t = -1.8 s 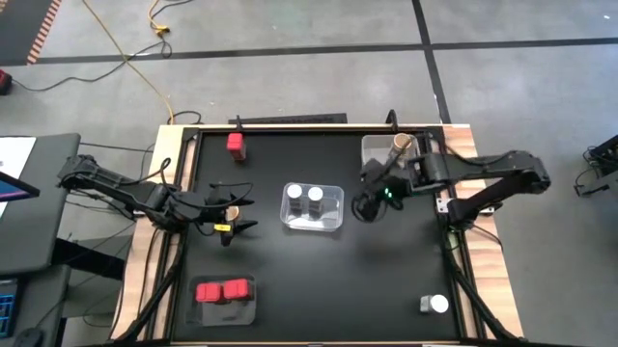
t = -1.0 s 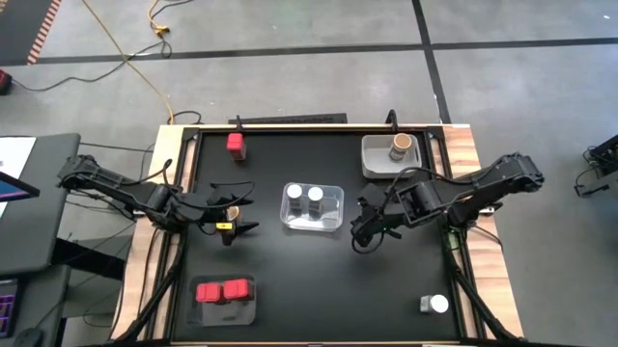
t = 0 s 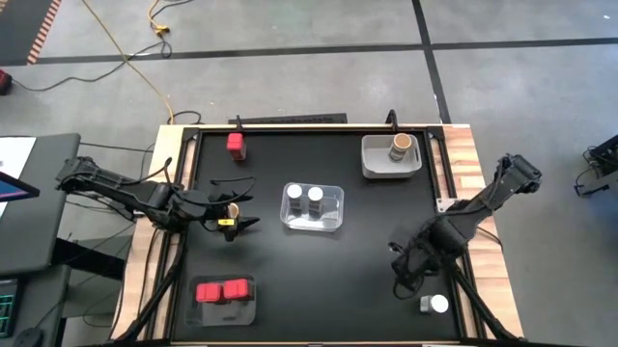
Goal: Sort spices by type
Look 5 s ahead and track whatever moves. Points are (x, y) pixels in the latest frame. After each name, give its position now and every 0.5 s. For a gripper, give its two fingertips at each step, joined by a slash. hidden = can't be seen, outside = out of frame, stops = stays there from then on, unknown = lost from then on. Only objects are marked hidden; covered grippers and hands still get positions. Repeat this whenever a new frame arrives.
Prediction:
white-capped spice jar: (434, 304) (434, 304) (434, 304) (434, 304) (434, 304) (434, 304) (433, 304) (432, 304) (432, 303) (433, 303) (414, 272)
robot's right gripper: (407, 270)/(417, 254) (436, 298)/(436, 277) (442, 310)/(439, 288) (440, 311)/(439, 289) (440, 310)/(439, 288) (437, 312)/(440, 285) (437, 312)/(440, 284) (435, 314)/(439, 287) (432, 319)/(436, 292) (436, 312)/(440, 294) (425, 301)/(429, 286)

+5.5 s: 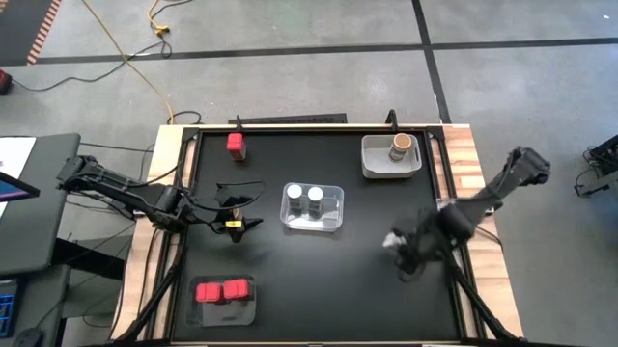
white-capped spice jar: (396, 241) (365, 223) (334, 204) (324, 201) (323, 201) (325, 201) (327, 200) (330, 199) stops
robot's right gripper: (399, 251)/(406, 238) (355, 206)/(361, 193) (340, 207)/(343, 194) (336, 211)/(337, 198) (333, 209)/(334, 196) (333, 209)/(334, 196) (334, 206)/(335, 193) (336, 204)/(338, 191) stops

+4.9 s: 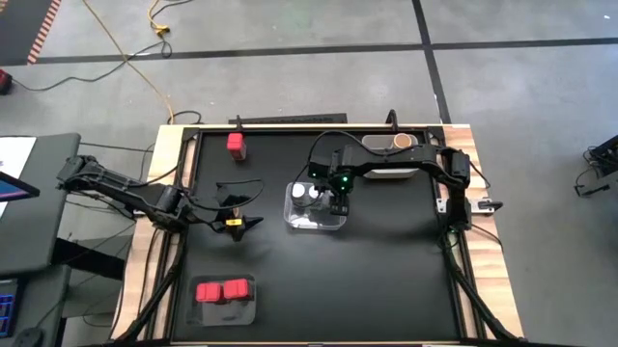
robot's left gripper: (256, 200)/(264, 219) (256, 200)/(264, 219) (256, 200)/(264, 219) (256, 200)/(264, 219) (256, 200)/(264, 219) (256, 200)/(264, 219) (256, 200)/(264, 219) (256, 200)/(264, 219) (256, 200)/(264, 219) (256, 200)/(264, 218) (256, 184)/(268, 198)
robot's right gripper: (337, 204)/(339, 191) (338, 206)/(339, 192) (337, 206)/(338, 192) (337, 205)/(338, 190) (337, 197)/(338, 182) (352, 201)/(354, 185) (349, 200)/(354, 183) (361, 213)/(367, 196) (369, 230)/(377, 215) (368, 242)/(374, 228) (366, 225)/(370, 209)

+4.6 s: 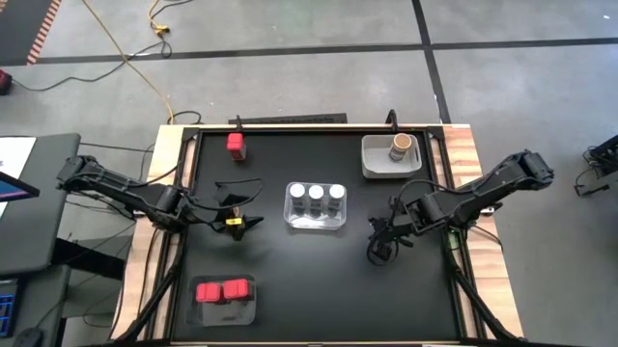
wooden-lidded spice jar: (232, 218) (232, 218) (232, 218) (232, 218) (232, 218) (232, 218) (238, 213) (268, 188) (295, 190) (309, 222) (311, 241)
robot's left gripper: (256, 200)/(264, 218) (257, 179)/(269, 194) (247, 168)/(254, 192) (243, 200)/(240, 224) (236, 205)/(230, 228) (235, 206)/(231, 228) (235, 208)/(233, 224) (259, 177)/(262, 194) (301, 176)/(303, 194) (304, 207)/(306, 226) (313, 218)/(317, 237)
robot's right gripper: (369, 239)/(375, 225) (367, 223)/(371, 207) (369, 217)/(372, 202) (367, 215)/(372, 200) (367, 215)/(372, 200) (367, 215)/(372, 200) (368, 215)/(372, 200) (368, 215)/(374, 201) (374, 216)/(379, 202) (378, 214)/(385, 201) (387, 218)/(396, 208)

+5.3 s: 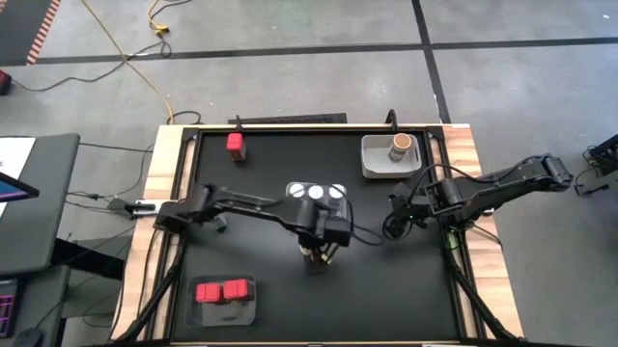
robot's left gripper: (314, 238)/(317, 257) (314, 243)/(320, 261) (315, 243)/(327, 264) (313, 228)/(323, 250) (321, 227)/(325, 254) (332, 227)/(335, 255) (329, 233)/(333, 260) (282, 215)/(287, 237) (269, 215)/(270, 238) (267, 220)/(267, 243) (267, 220)/(267, 243)
robot's right gripper: (385, 221)/(395, 211) (385, 222)/(394, 211) (384, 224)/(392, 211) (380, 232)/(385, 219) (367, 232)/(372, 221) (358, 236)/(368, 222) (361, 241)/(370, 226) (339, 253)/(337, 227) (309, 258)/(307, 232) (318, 264)/(315, 240) (318, 265)/(315, 241)

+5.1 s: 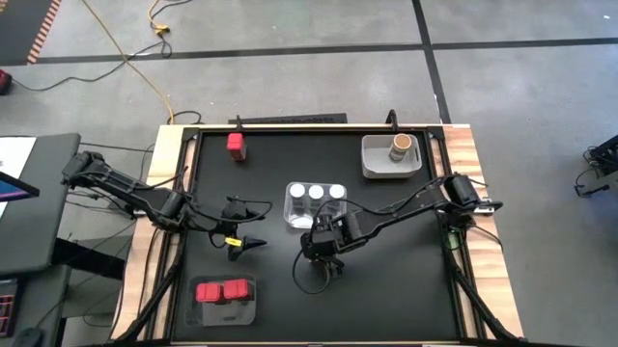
wooden-lidded spice jar: hidden hidden hidden (377, 158) (376, 151) (375, 145) stops
robot's left gripper: (267, 220)/(267, 243) (267, 220)/(267, 243) (267, 215)/(269, 237) (268, 194)/(274, 214) (267, 190)/(275, 209) (268, 189)/(275, 208) (268, 187)/(276, 206) (268, 187)/(276, 206) (268, 187)/(276, 206) (268, 188)/(276, 206) (249, 145)/(266, 155)
robot's right gripper: (318, 265)/(315, 241) (324, 260)/(323, 239) (361, 208)/(367, 188) (374, 154)/(383, 139) (373, 145)/(381, 132) (371, 150)/(379, 138) (370, 149)/(377, 136) (373, 147)/(381, 134) (373, 148)/(382, 133) (379, 131)/(391, 117) (376, 139)/(388, 125)

